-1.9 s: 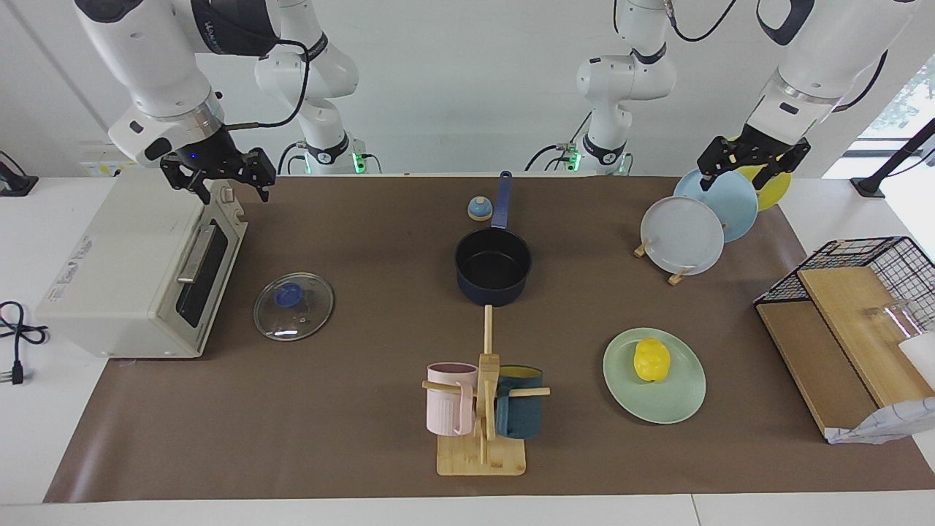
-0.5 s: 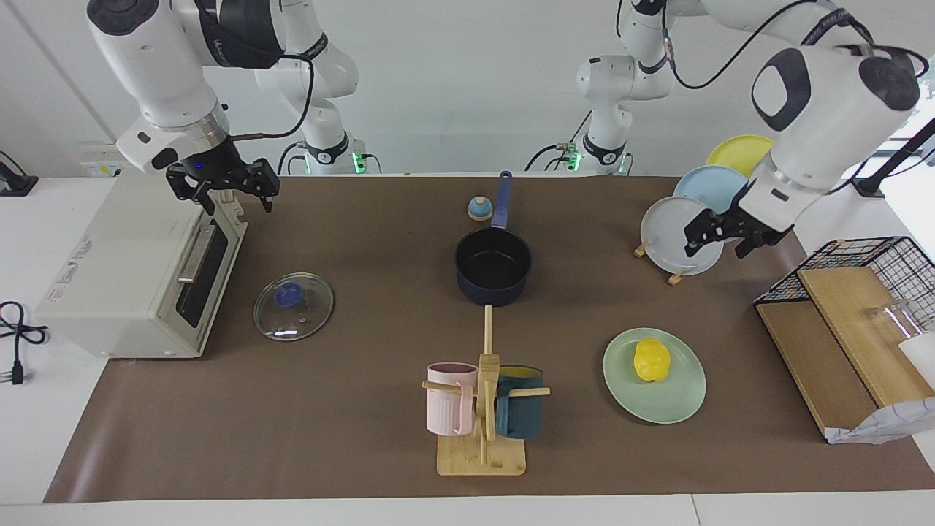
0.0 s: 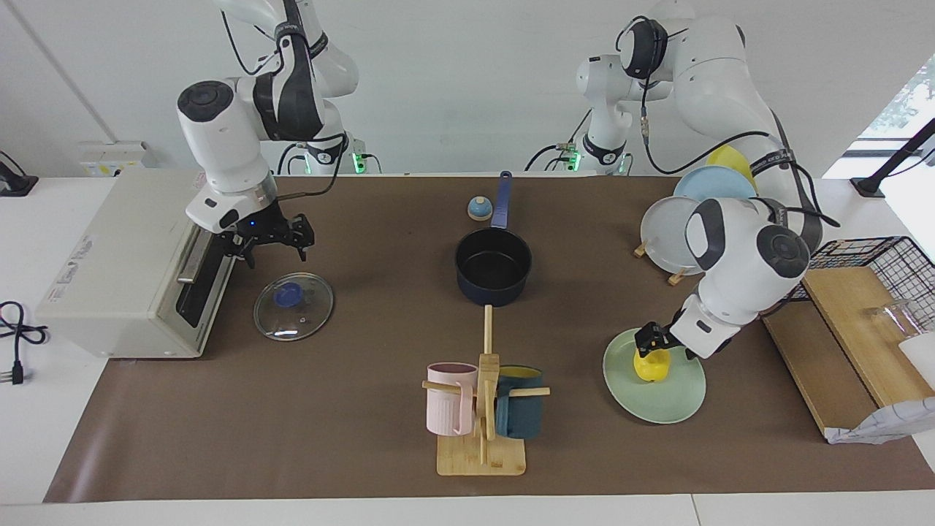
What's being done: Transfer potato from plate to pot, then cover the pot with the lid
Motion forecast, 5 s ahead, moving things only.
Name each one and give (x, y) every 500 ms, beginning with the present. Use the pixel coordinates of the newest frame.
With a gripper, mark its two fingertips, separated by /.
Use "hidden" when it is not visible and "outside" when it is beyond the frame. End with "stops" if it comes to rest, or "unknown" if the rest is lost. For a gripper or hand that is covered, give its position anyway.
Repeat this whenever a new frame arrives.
yellow potato: (652, 359) (652, 360) (654, 363) (656, 357) (613, 298) (541, 243) (504, 250) (500, 263) (492, 260) stops
glass lid with blue knob: (294, 305) (294, 305) (294, 305) (294, 305) (294, 305) (294, 305) (293, 305) (296, 299) (324, 275) (345, 271) (358, 267)
robot's left gripper: (645, 353)/(688, 355) (642, 366)/(686, 369) (637, 366)/(679, 370) (643, 365)/(672, 369) (616, 301)/(646, 300) (506, 238)/(534, 236) (492, 257)/(517, 255) (487, 269)/(511, 267) (478, 266)/(502, 265) (479, 267)/(503, 266) (476, 261)/(513, 259)
robot's right gripper: (254, 265)/(301, 259) (263, 295)/(306, 290) (268, 298)/(309, 293) (267, 298)/(308, 293) (269, 299)/(307, 293) (272, 300)/(305, 294) (274, 300)/(303, 295) (275, 292)/(305, 286) (306, 267)/(338, 258) (325, 264)/(357, 255) (336, 261)/(367, 253)

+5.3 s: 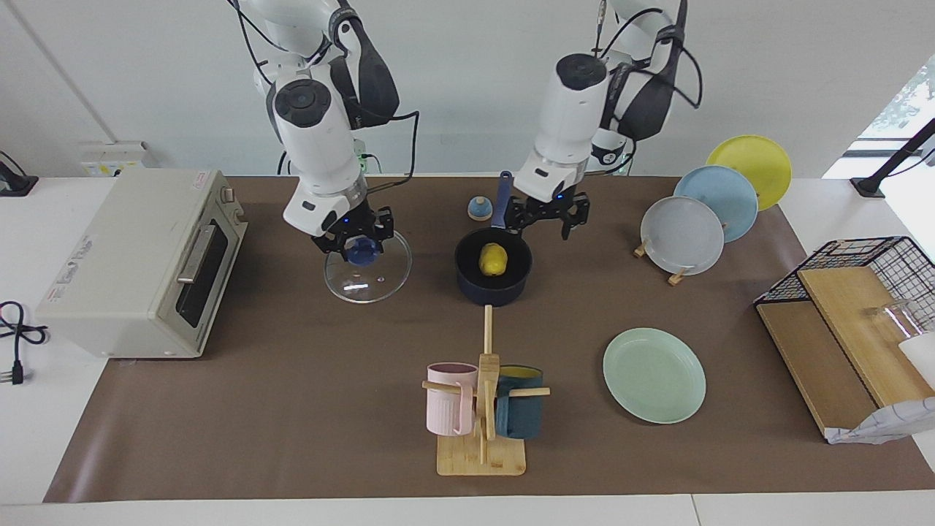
glass lid with blue knob: (367, 264) (461, 238) (490, 248) (497, 253) stops
robot's left gripper: (520, 241)/(563, 237) (666, 201)/(714, 200) (693, 190)/(741, 190) (710, 175)/(761, 175) stops
robot's right gripper: (347, 258)/(379, 251) (445, 230)/(475, 225) (475, 240)/(503, 238) (484, 246)/(512, 243) (485, 249)/(513, 245) stops

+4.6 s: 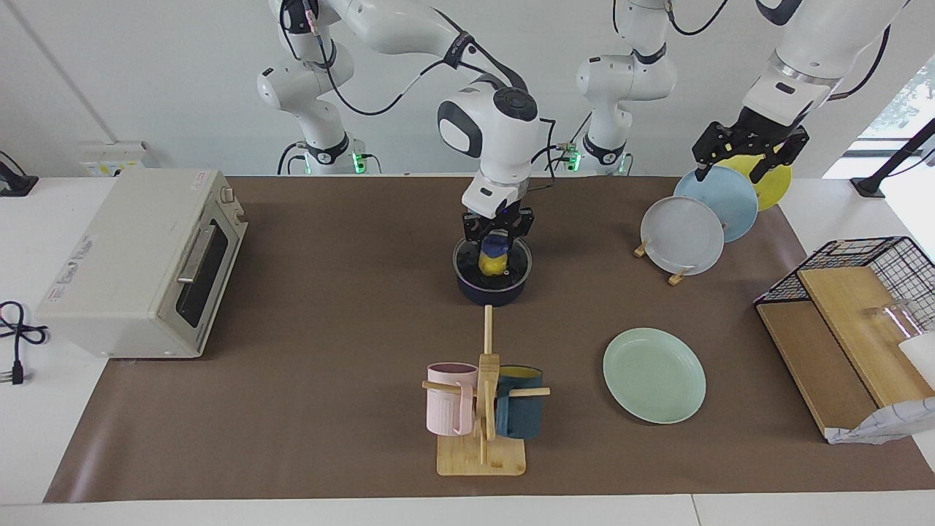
robot's right gripper: (479, 251)/(507, 248) (479, 251)/(507, 248) (481, 249)/(508, 247) (481, 249)/(508, 247) (475, 248)/(513, 245) (471, 249)/(512, 246) (415, 248)/(461, 243) (298, 236)/(352, 231) (236, 214)/(292, 210) (229, 213)/(284, 209) (226, 197)/(279, 195)

